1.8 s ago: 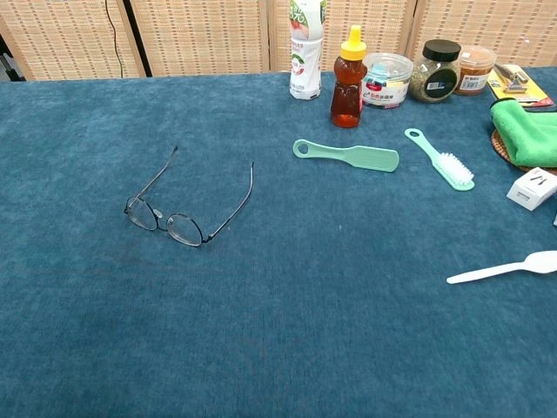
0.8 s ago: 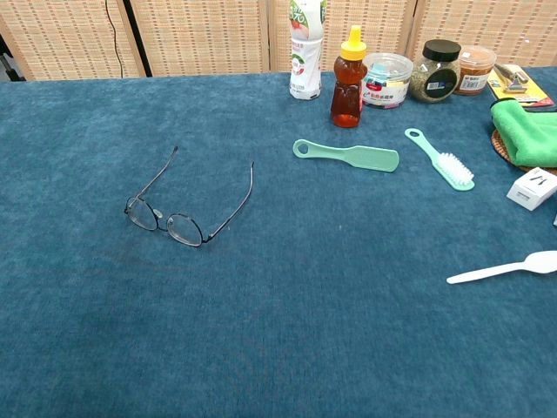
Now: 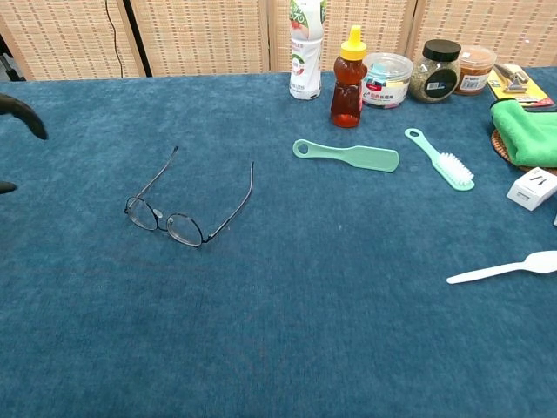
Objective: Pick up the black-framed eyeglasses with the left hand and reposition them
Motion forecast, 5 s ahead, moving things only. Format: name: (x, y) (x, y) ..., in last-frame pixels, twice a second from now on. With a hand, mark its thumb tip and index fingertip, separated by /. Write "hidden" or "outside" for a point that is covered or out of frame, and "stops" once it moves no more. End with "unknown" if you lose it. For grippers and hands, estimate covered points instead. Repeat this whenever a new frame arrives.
black-framed eyeglasses: (184, 206) (184, 206) (176, 208) (163, 215) (157, 219) (157, 219) (157, 219) (155, 219) (148, 222) (149, 223) (155, 224)
five-fingered robot hand: (15, 187)/(45, 138) (94, 215)/(122, 172) (103, 246)/(131, 202) (86, 272)/(121, 222) (94, 254)/(140, 186) (131, 241)/(183, 176) (157, 247)/(206, 190) (165, 249)/(206, 201) (166, 253)/(189, 218) (169, 253)/(181, 226) (172, 250)/(182, 226)

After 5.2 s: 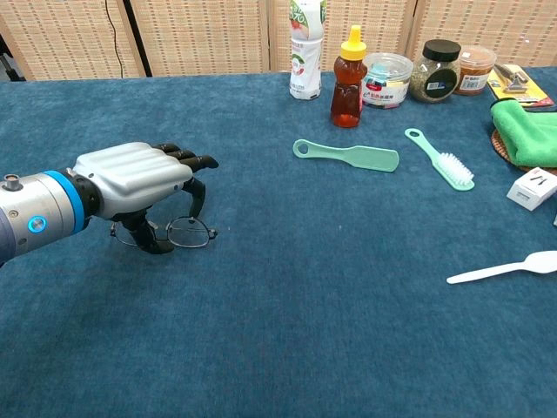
black-framed eyeglasses: (160, 223) (160, 223) (160, 223) (179, 227) (209, 235) (225, 244) (225, 244) (225, 244) (209, 246) stops
five-fingered robot hand: (172, 247)/(191, 221) (140, 239)/(198, 164) (104, 239)/(160, 165) (143, 226)/(191, 159) (180, 220)/(228, 153) (194, 244)/(245, 181) (179, 297)/(234, 248) (164, 316)/(206, 284) (121, 293)/(158, 263) (121, 253)/(209, 179) (139, 250)/(220, 192)

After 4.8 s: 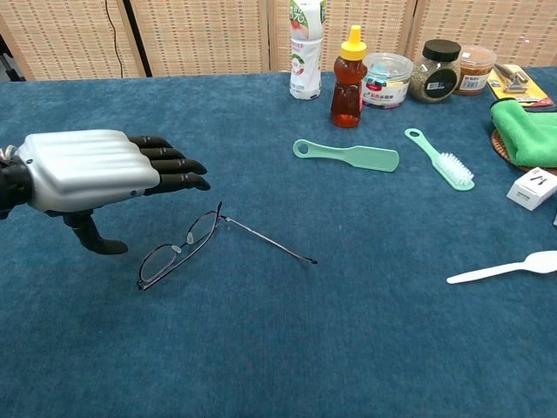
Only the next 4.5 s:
black-framed eyeglasses: (206, 246) (208, 247) (214, 254) (221, 261) (220, 267) (209, 275) (201, 281) stops
five-fingered robot hand: (126, 248)/(209, 188) (159, 253)/(237, 197) (178, 260)/(256, 206) (186, 268)/(258, 220) (193, 270)/(250, 233) (197, 270)/(235, 242) (194, 267)/(237, 231) (166, 242)/(231, 178) (126, 212)/(191, 133) outside

